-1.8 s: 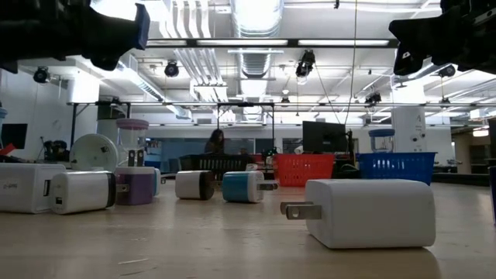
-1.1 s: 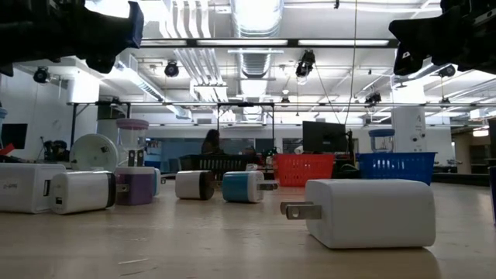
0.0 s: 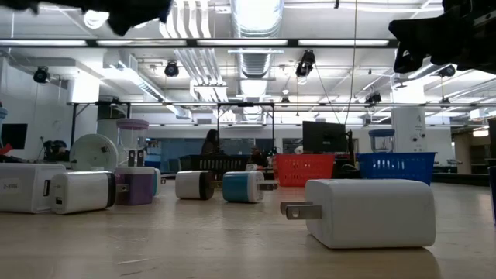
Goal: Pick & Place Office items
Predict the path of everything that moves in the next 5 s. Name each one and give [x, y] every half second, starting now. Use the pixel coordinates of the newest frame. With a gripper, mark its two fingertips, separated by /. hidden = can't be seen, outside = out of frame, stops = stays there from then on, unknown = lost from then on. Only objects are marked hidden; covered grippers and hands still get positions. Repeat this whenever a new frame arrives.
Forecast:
small blue-grey case: [167, 4] [220, 52] [274, 100] [302, 137] [292, 157] hidden hidden hidden hidden hidden hidden
robot's left gripper: [169, 13]/[171, 6] [242, 29]/[246, 26] [291, 71]/[294, 71] [287, 129]/[290, 131] [281, 137]/[284, 139] [281, 138]/[284, 140] [281, 144]/[283, 146] [282, 143]/[285, 146] [280, 110]/[283, 110] [242, 12]/[242, 11] outside

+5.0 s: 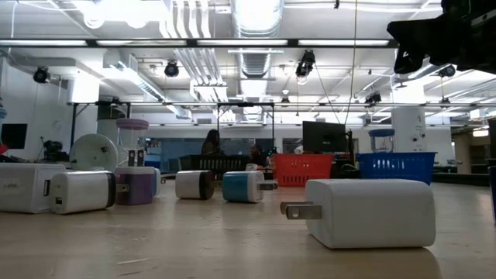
robot's left gripper: outside outside [138, 31]/[138, 31] [122, 30]/[121, 30] [122, 35]/[121, 35] [123, 36]/[123, 36] [123, 35]/[122, 35] [123, 36]/[122, 36] [123, 38]/[123, 38] [124, 41]/[123, 40] [124, 45]/[124, 44]
robot's right gripper: [387, 27]/[387, 27] [387, 27]/[387, 27] [385, 29]/[385, 29] [384, 30]/[384, 30] [383, 31]/[383, 31] [383, 31]/[383, 31] [370, 25]/[370, 25] [326, 38]/[325, 43] [282, 66]/[285, 83] [244, 129]/[256, 143] [242, 142]/[257, 156]

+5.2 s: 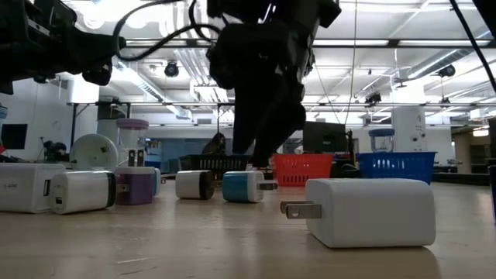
teal and white charger: [245, 187] [245, 187] [245, 187] [246, 169] [253, 81] [283, 1] [339, 2] [377, 2] [390, 2] [402, 2] [396, 9]
robot's left gripper: [124, 45]/[124, 44] [124, 45]/[124, 44] [124, 45]/[124, 44] [124, 45]/[124, 44] [124, 45]/[124, 44] [125, 46]/[124, 46] [126, 48]/[125, 48] [128, 51]/[127, 51] [128, 52]/[128, 51] [132, 56]/[131, 56] [131, 55]/[131, 54]
robot's right gripper: [240, 149]/[256, 163] [239, 183]/[256, 191] [241, 186]/[253, 192] [254, 180]/[257, 185] [233, 55]/[233, 69] outside outside outside/[368, 1] outside/[384, 10] outside [395, 4]/[387, 13]

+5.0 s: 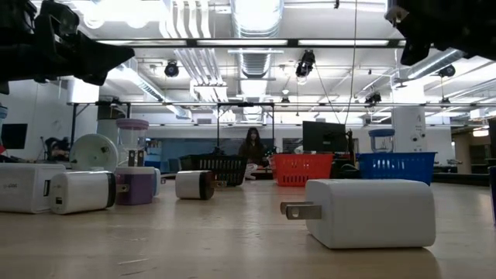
teal and white charger: [396, 9] [392, 14] [361, 25] [308, 38] [252, 72] [218, 133] [216, 155] hidden hidden hidden hidden
robot's right gripper: [395, 4]/[387, 13] [388, 13]/[381, 21] [357, 30]/[356, 37] [304, 40]/[306, 45] [248, 74]/[251, 78] [216, 131]/[220, 133] [208, 154]/[213, 156] [212, 162]/[218, 163] [209, 163]/[216, 163] [208, 173]/[215, 172] [206, 175]/[214, 175]

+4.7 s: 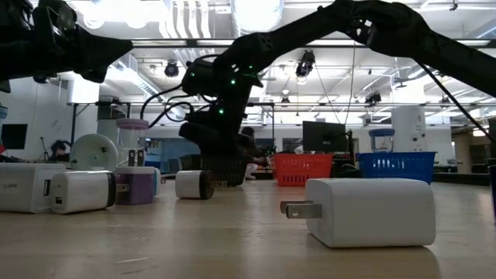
robot's left gripper: [130, 48]/[130, 47] [130, 48]/[130, 47] [130, 47]/[130, 46] [131, 54]/[131, 54] stops
robot's right gripper: [207, 177]/[214, 176] [205, 173]/[215, 172] [207, 146]/[217, 147] [182, 53]/[182, 55] outside outside outside [373, 3]/[373, 3] [374, 11]/[374, 11] stops

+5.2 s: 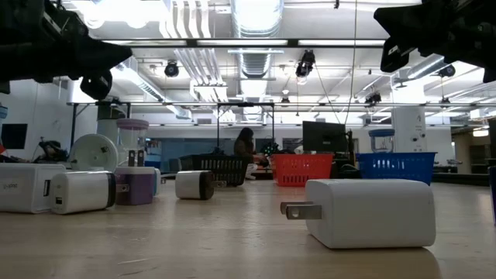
purple hourglass timer: [133, 153] [133, 153] [133, 153] [133, 153] [135, 153] [138, 153] [139, 153] [141, 153] [148, 140] [168, 75] [165, 21]
robot's left gripper: [129, 55]/[129, 54] [130, 73]/[129, 72] [137, 103]/[129, 93] [147, 112]/[133, 100] [153, 117]/[139, 106] [155, 115]/[140, 106] [152, 124]/[139, 118] [157, 124]/[143, 119] [158, 121]/[149, 118] [165, 46]/[156, 37] outside

